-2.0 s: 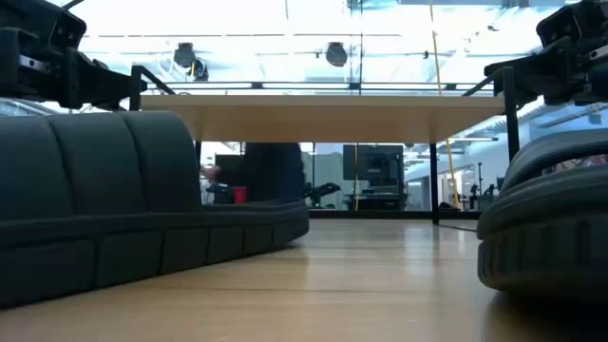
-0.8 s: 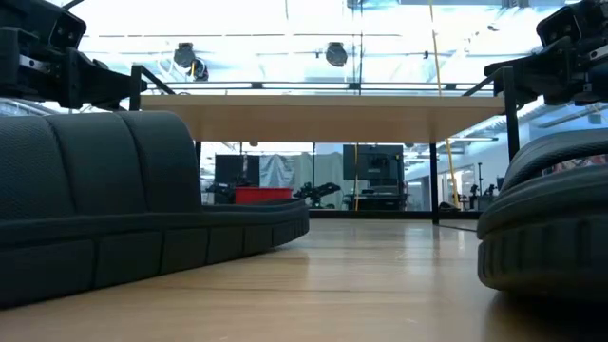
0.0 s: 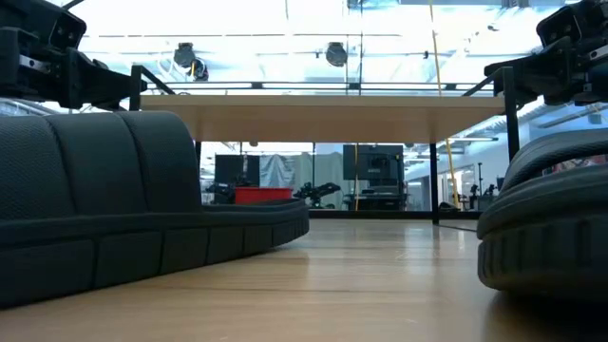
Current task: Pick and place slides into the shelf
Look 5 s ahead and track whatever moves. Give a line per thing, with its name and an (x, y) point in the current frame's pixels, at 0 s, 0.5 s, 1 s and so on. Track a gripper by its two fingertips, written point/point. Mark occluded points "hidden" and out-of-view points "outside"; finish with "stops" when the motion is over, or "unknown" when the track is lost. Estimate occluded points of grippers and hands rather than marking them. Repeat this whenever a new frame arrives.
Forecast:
robot's left gripper: (147, 84)/(145, 83) (147, 84)/(145, 83) (147, 84)/(145, 83) (147, 84)/(145, 83) (147, 84)/(145, 83) (147, 84)/(145, 83) (147, 84)/(145, 83) (147, 84)/(145, 83) (147, 84)/(145, 83) (147, 84)/(145, 83) (147, 69)/(145, 67)
robot's right gripper: (504, 82)/(504, 82) (504, 82)/(504, 82) (504, 82)/(504, 82) (504, 82)/(504, 82) (504, 83)/(504, 83) (503, 73)/(503, 73) (503, 45)/(503, 45) (504, 35)/(504, 35) stops

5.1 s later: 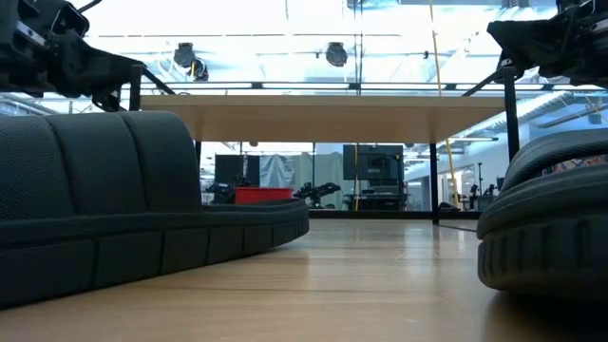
robot's left gripper: (144, 66)/(142, 64) (139, 5)/(138, 3) (95, 60)/(91, 56) (24, 130)/outside (40, 130)/outside (11, 39)/outside (36, 100)/outside outside outside outside (6, 154)/outside
robot's right gripper: (504, 35)/(504, 35) (504, 35)/(504, 35) (504, 38)/(504, 38) (504, 40)/(504, 40) (504, 40)/(504, 40) (504, 40)/(504, 40) (504, 40)/(504, 40) (502, 45)/(502, 45) (500, 50)/(500, 50) stops

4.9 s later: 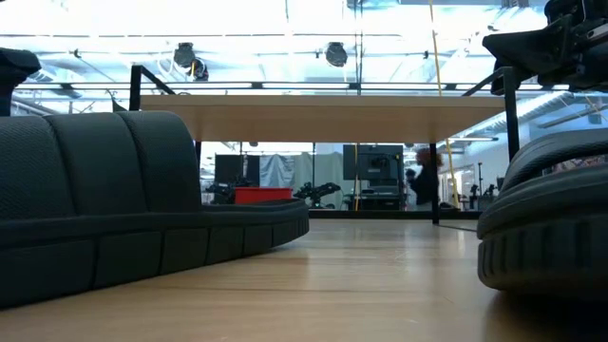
robot's left gripper: (4, 160)/outside (0, 152)/outside (14, 162)/outside (13, 183)/outside outside outside outside outside outside outside outside
robot's right gripper: (500, 50)/(500, 50) (500, 50)/(500, 50) (500, 50)/(500, 50) (500, 50)/(500, 50) (500, 50)/(500, 50) (500, 49)/(500, 49) (500, 48)/(500, 48) (500, 48)/(500, 48) (500, 45)/(500, 45) (501, 43)/(501, 43) (501, 38)/(501, 38)

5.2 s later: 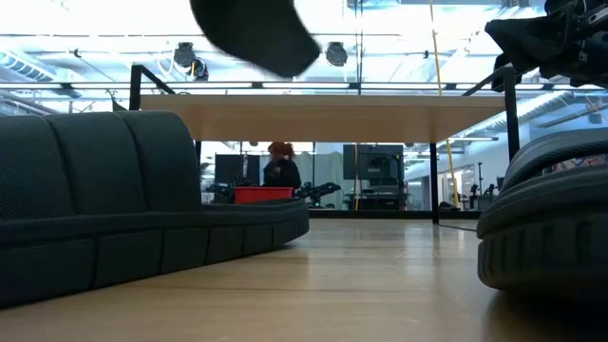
black slide sandal: (252, 24) (234, 66) (227, 68) (229, 72) (233, 77) (241, 73) (247, 67) stops
wooden shelf with black frame: (324, 120) (324, 120) (324, 120) (324, 120) (324, 120) (331, 118) (338, 116) stops
robot's left gripper: (252, 8)/(252, 8) (241, 66)/(241, 66) (234, 78)/(234, 78) (241, 86)/(243, 88) (245, 85)/(248, 90) (250, 82)/(246, 89) (263, 59)/(267, 58) (255, 61)/(254, 60) (257, 53)/(249, 54) (258, 17)/(239, 29) outside
robot's right gripper: (501, 35)/(501, 35) (501, 35)/(501, 35) (501, 36)/(501, 36) (501, 35)/(501, 35) (501, 36)/(501, 36) (501, 36)/(501, 36) (501, 36)/(501, 36) (501, 37)/(501, 37) (501, 37)/(501, 37) (501, 38)/(501, 38) outside

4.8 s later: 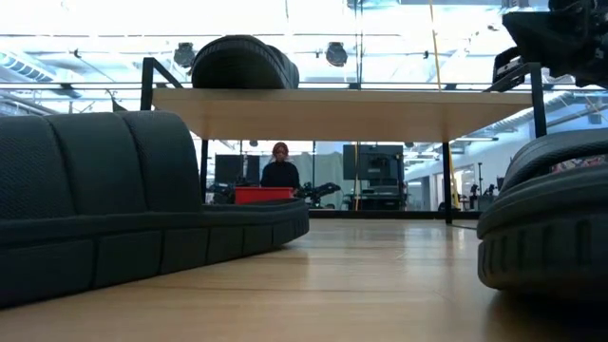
black slide sandal: (244, 65) (244, 65) (244, 65) (240, 65) (234, 65) (227, 65) stops
wooden shelf with black frame: (339, 116) (339, 116) (339, 116) (335, 116) (329, 116) (322, 116) stops
robot's right gripper: (522, 7)/(522, 7) (520, 8)/(520, 8) (522, 92)/(522, 92) (519, 114)/(519, 114) (499, 120)/(499, 120) (483, 131)/(483, 131) (509, 69)/(509, 69) (576, 95)/(576, 96) (567, 113)/(558, 127) (573, 135)/(568, 152) (578, 151)/(575, 168)

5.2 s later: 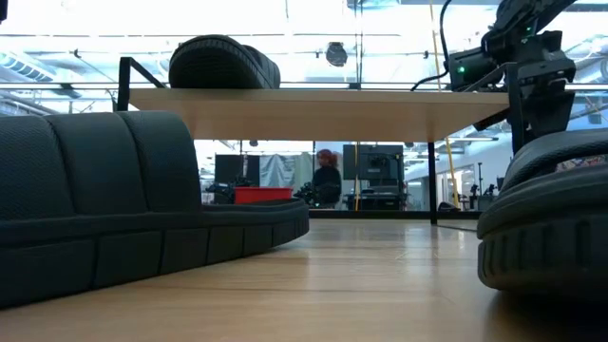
black slide sandal: hidden hidden hidden hidden hidden (549, 150) (517, 110) (473, 66) (434, 37) (397, 11) (389, 12)
robot's right gripper: (572, 152)/(569, 169) (582, 158)/(580, 175) (600, 171)/(598, 188) outside outside (576, 131)/(576, 131) (532, 88)/(532, 88) (486, 56)/(486, 56) (430, 24)/(430, 24) outside outside

